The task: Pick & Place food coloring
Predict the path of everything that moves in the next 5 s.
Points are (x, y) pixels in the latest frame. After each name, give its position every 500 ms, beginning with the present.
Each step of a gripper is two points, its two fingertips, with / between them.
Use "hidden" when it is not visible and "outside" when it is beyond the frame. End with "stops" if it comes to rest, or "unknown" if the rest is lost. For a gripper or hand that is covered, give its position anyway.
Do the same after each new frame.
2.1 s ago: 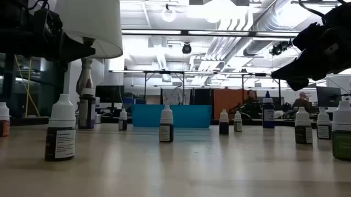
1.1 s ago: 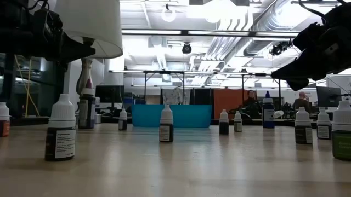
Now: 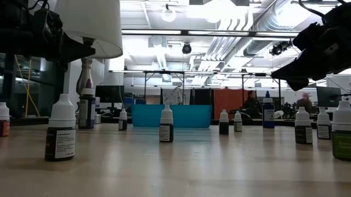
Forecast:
robot's right gripper: (272, 78)/(272, 78) (272, 78)/(272, 78) (272, 78)/(272, 78) (272, 78)/(272, 78) (272, 78)/(272, 78) (272, 78)/(272, 78) (271, 76)/(271, 76) (265, 27)/(265, 27) outside outside outside

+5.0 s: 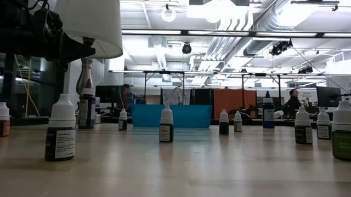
dark food coloring bottle with white collar: hidden hidden hidden hidden hidden hidden hidden (245, 11) (212, 31) (194, 65) (196, 95)
robot's right gripper: outside outside outside outside outside outside outside/(339, 4) outside (215, 16)/(213, 19) (191, 55)/(193, 57) (193, 84)/(196, 85)

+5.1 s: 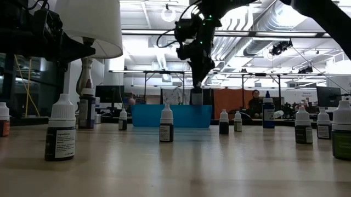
dark food coloring bottle with white collar: (197, 101) (200, 109) stops
robot's right gripper: (195, 87)/(197, 88) (197, 99)/(198, 100) (196, 101)/(198, 101) (196, 98)/(199, 99) (207, 67)/(209, 68) (245, 55)/(246, 57) (275, 70)/(280, 73) (282, 80)/(288, 82) (279, 82)/(285, 83) (270, 87)/(275, 88) (265, 93)/(272, 94)

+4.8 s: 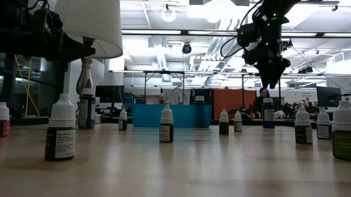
blue food coloring bottle: (268, 112) (268, 112) (268, 112) (268, 112) (269, 112) (270, 112) (271, 106) (254, 74) (222, 49) (202, 77) (200, 95)
robot's right gripper: (265, 88)/(272, 89) (265, 99)/(273, 99) (262, 102)/(271, 102) (264, 102)/(271, 102) (267, 104)/(273, 103) (270, 103)/(273, 103) (269, 96)/(273, 96) (253, 63)/(256, 64) (223, 40)/(226, 43) (204, 67)/(207, 69) (199, 86)/(202, 87)

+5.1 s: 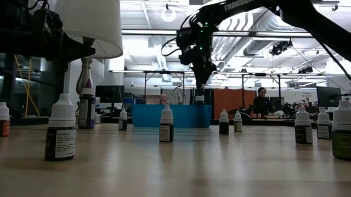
blue food coloring bottle: (200, 99) (201, 106) hidden hidden (201, 110) stops
robot's right gripper: (199, 89)/(201, 89) (201, 98)/(201, 99) (201, 101)/(201, 101) (199, 100)/(199, 101) (202, 100)/(202, 101) (202, 100)/(202, 101) (201, 90)/(202, 90) (204, 61)/(205, 63) (234, 44)/(233, 48) (289, 60)/(283, 64) (341, 79)/(325, 82)

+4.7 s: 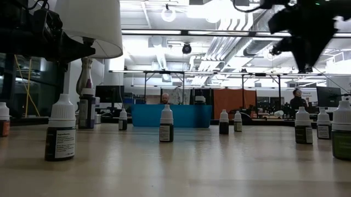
robot's right gripper: (313, 67)/(304, 71) (343, 89)/(325, 92) (339, 98)/(323, 101) (332, 106)/(315, 112) (329, 118)/(315, 120) (329, 118)/(321, 120) (328, 118)/(324, 120) (320, 117)/(330, 120) (319, 117)/(333, 120) (318, 123)/(330, 125) (322, 124)/(329, 125)

